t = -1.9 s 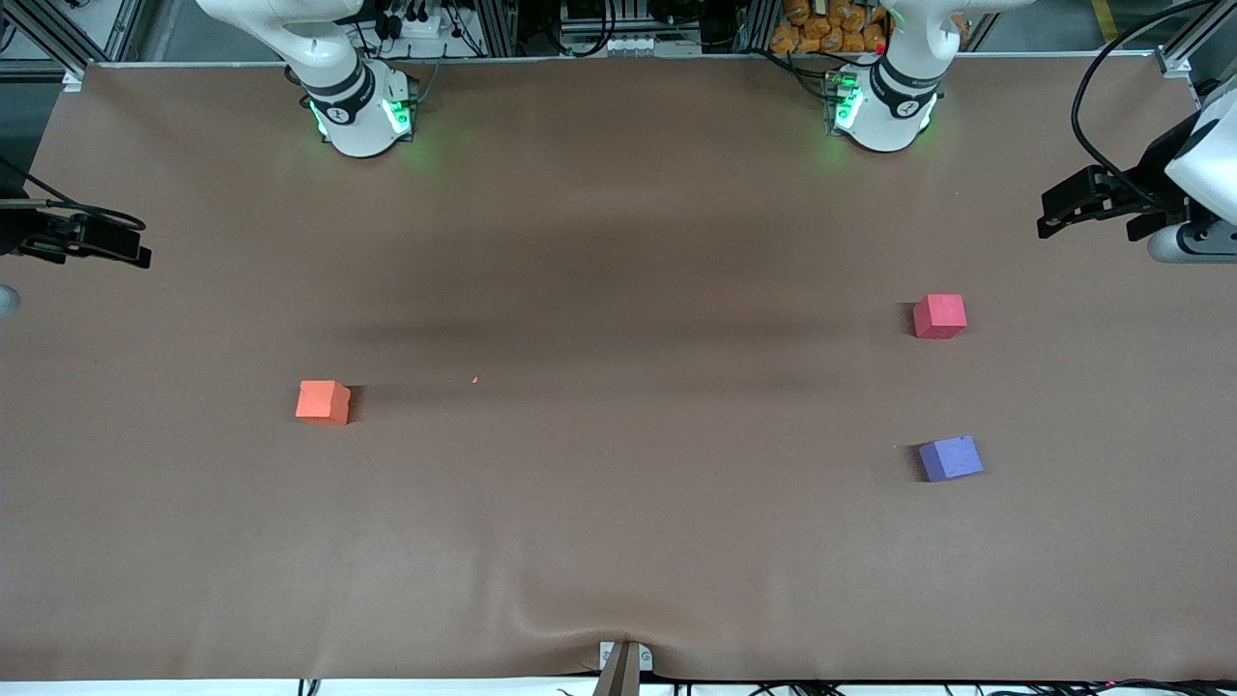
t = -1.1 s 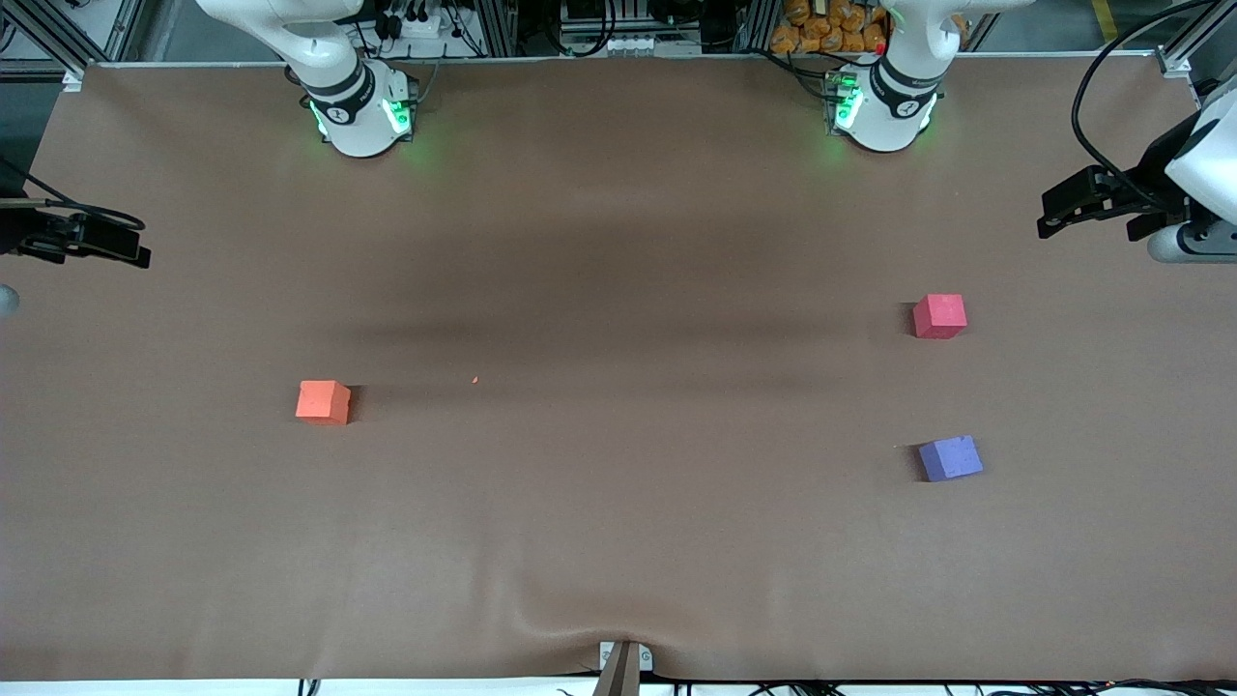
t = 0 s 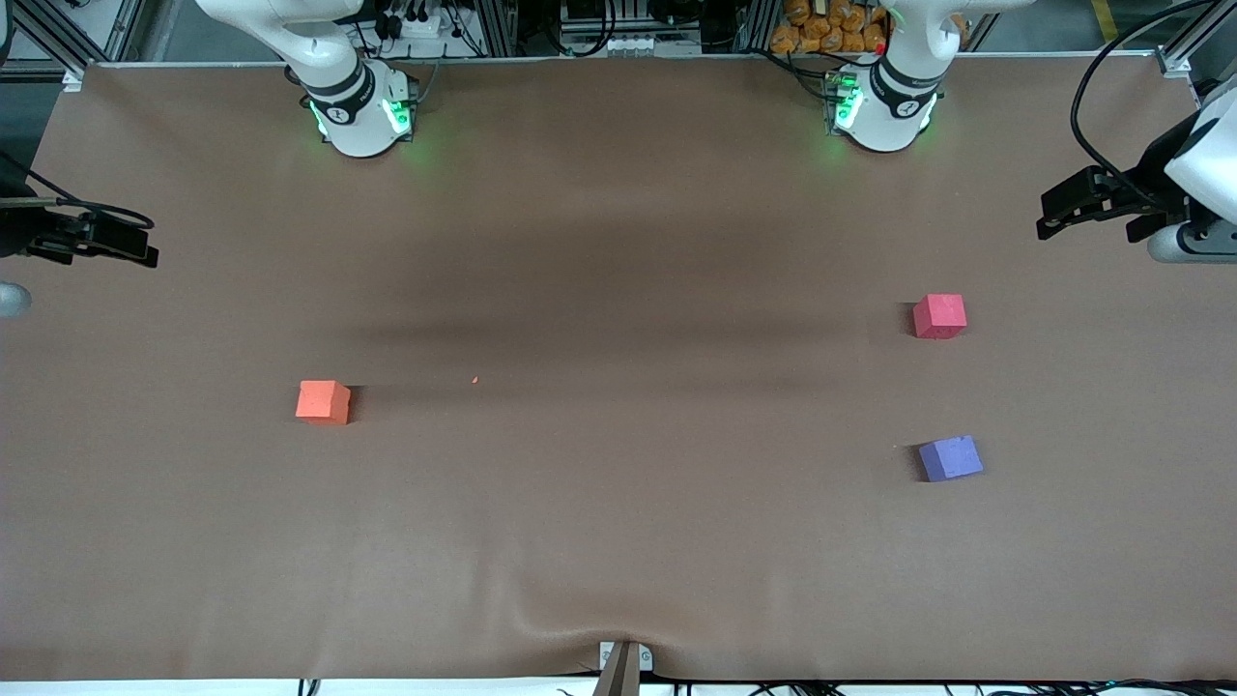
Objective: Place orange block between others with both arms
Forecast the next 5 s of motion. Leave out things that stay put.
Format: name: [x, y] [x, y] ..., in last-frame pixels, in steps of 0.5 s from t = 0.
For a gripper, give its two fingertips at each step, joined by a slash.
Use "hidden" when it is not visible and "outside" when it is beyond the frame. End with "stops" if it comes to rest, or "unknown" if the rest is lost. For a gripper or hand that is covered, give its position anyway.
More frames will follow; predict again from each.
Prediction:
orange block: [323, 402] [323, 402] [323, 402] [323, 402] [323, 402] [323, 402] [323, 402] [323, 402] [325, 402] [341, 402] [398, 402]
robot's left gripper: [1042, 233]/[1125, 234] [1043, 234]/[1125, 235] [1043, 234]/[1125, 235] [1043, 236]/[1125, 237] [1044, 238]/[1126, 239] [1043, 239]/[1124, 240] [1040, 241]/[1121, 242] [1031, 247]/[1111, 248] [1027, 256]/[1104, 256] [1023, 259]/[1100, 258] [998, 259]/[1074, 260]
robot's right gripper: [76, 257]/[154, 259] [83, 263]/[160, 265] [149, 321]/[220, 321] [233, 386]/[294, 384] [272, 401]/[327, 399] [287, 405]/[341, 403] [290, 406]/[343, 405] [290, 410]/[341, 410] [295, 408]/[345, 408] [313, 406]/[347, 407] [363, 416]/[389, 417]

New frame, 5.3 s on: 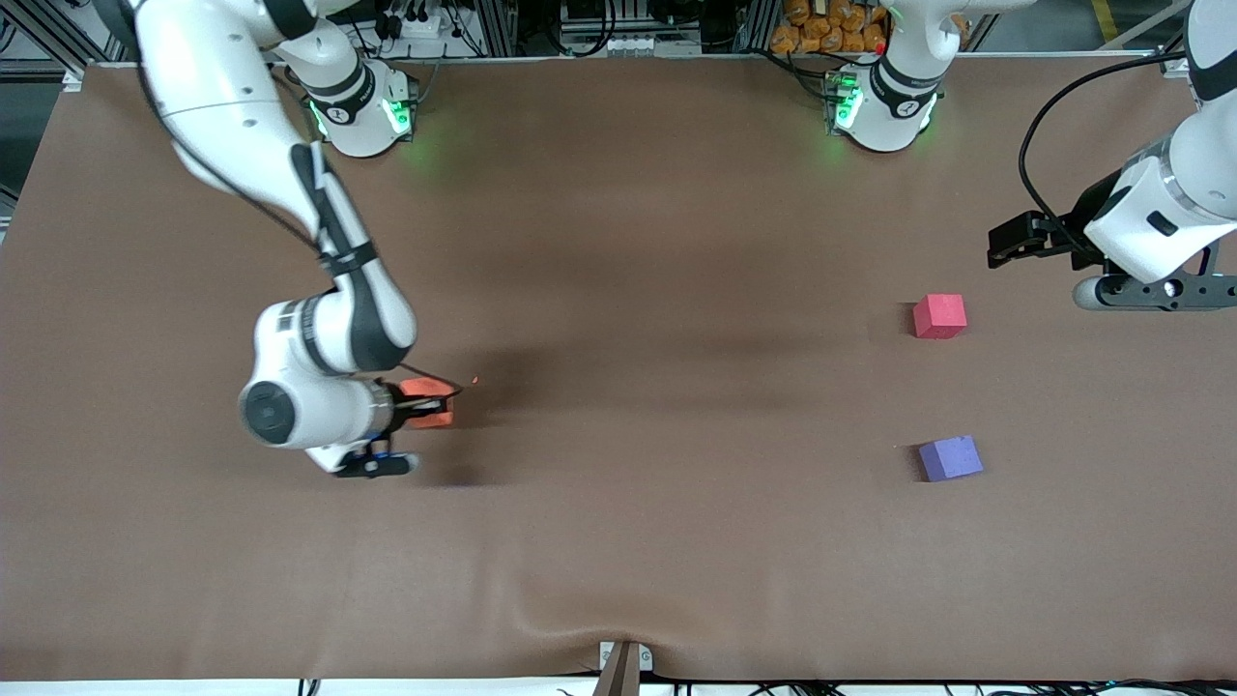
orange block: [427, 402] [565, 344] [633, 312] [650, 311] [656, 317] [660, 324] stops
robot's left gripper: [993, 261]/[1070, 262] [975, 284]/[1049, 286] [931, 309]/[1000, 312] [879, 338]/[941, 343] [849, 338]/[909, 343] [826, 344]/[883, 350] [772, 352]/[826, 362] [683, 332]/[736, 347] [649, 318]/[699, 336] [635, 321]/[682, 338] [635, 321]/[682, 334]
robot's right gripper: [413, 407]/[441, 405] [548, 349]/[577, 347] [622, 308]/[652, 310] [639, 307]/[668, 308] [640, 322]/[680, 323] [621, 328]/[670, 331] [473, 326]/[533, 334] [327, 285]/[392, 297] [138, 282]/[214, 280] [70, 278]/[152, 278] [100, 295]/[178, 292]

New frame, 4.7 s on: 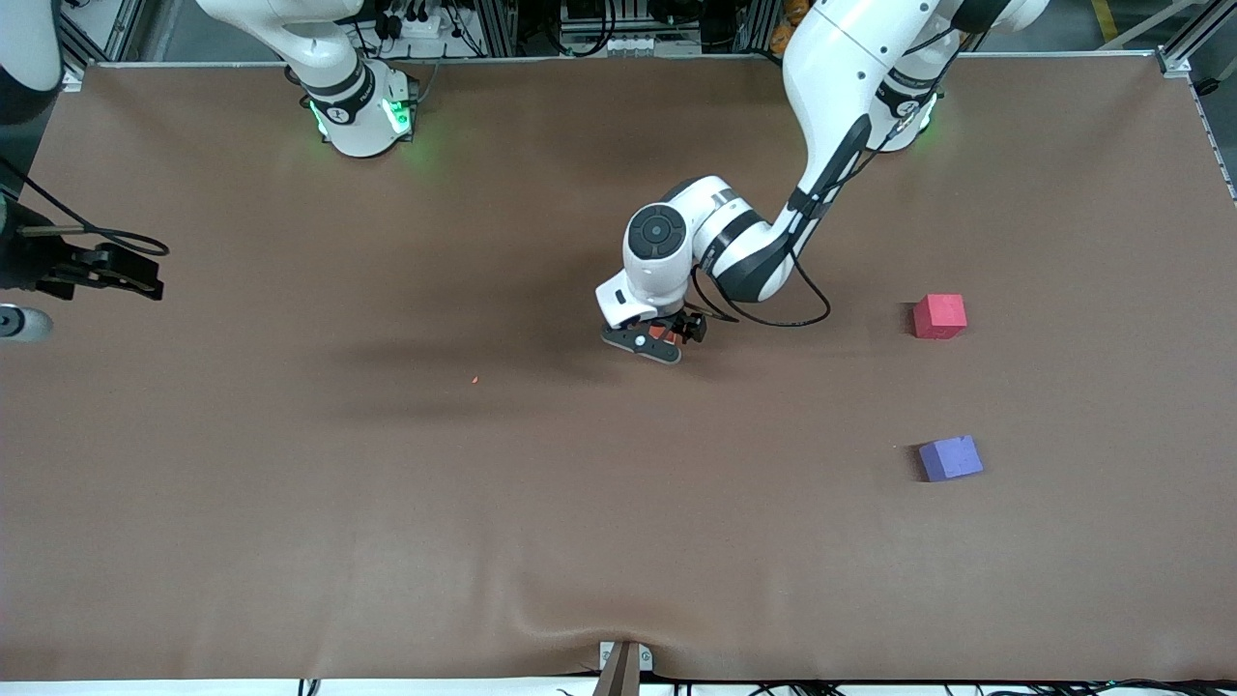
orange block: [661, 327] [661, 327] [672, 337] [772, 391] [852, 391] [869, 372] [882, 364] [894, 360] [911, 354] [933, 343] [950, 348]
robot's left gripper: [635, 320]/[682, 336] [634, 323]/[677, 334] [643, 343]/[673, 345] [768, 412]/[796, 402] [844, 404]/[871, 388] [860, 386]/[888, 373] [878, 378]/[907, 367] [882, 375]/[911, 365] [905, 372]/[935, 362] [919, 352]/[949, 344] [946, 357]/[975, 350]
robot's right gripper: [76, 292]/[158, 292] [103, 294]/[179, 292] [83, 282]/[158, 282] [80, 273]/[157, 273] stops

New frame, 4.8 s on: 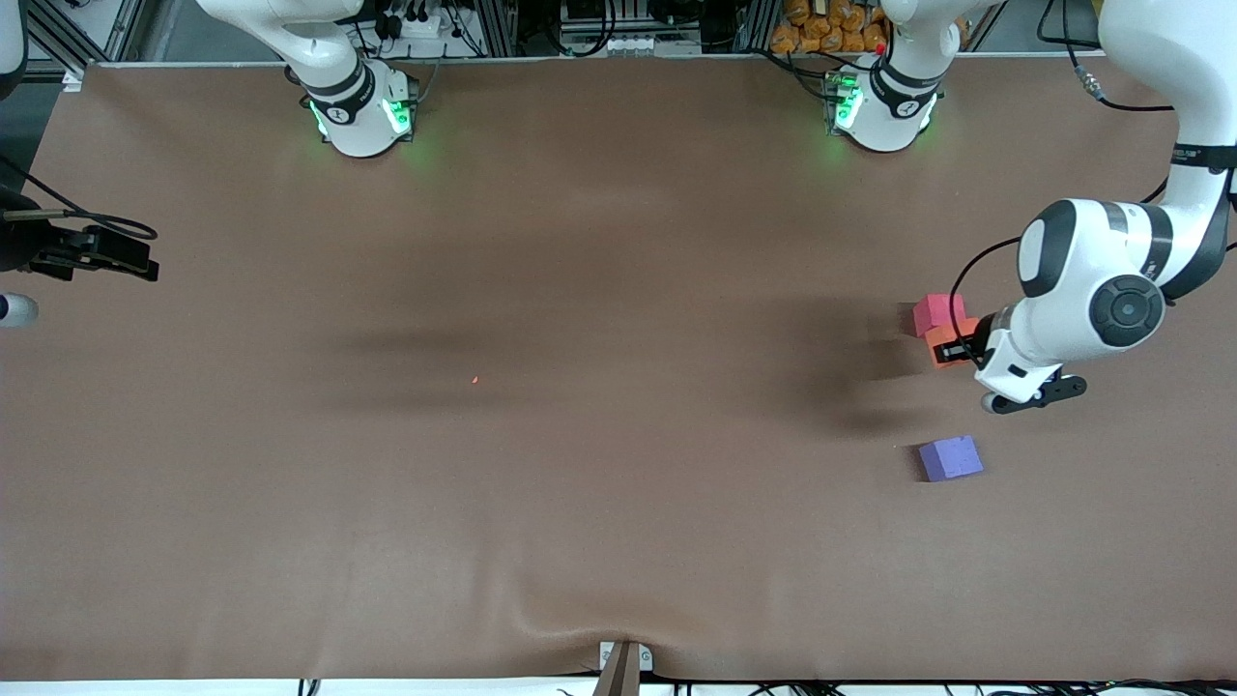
orange block: [951, 342] [949, 357] [948, 367] [946, 375] stops
robot's left gripper: [942, 354]/[972, 346] [940, 367]/[969, 360] [945, 378]/[974, 373] [939, 385]/[967, 383] [934, 388]/[963, 386] [928, 388]/[971, 386] [962, 394]/[1021, 390] [971, 377]/[1038, 373] [998, 320]/[1073, 311] [1016, 269]/[1095, 265] [1051, 228]/[1137, 229]

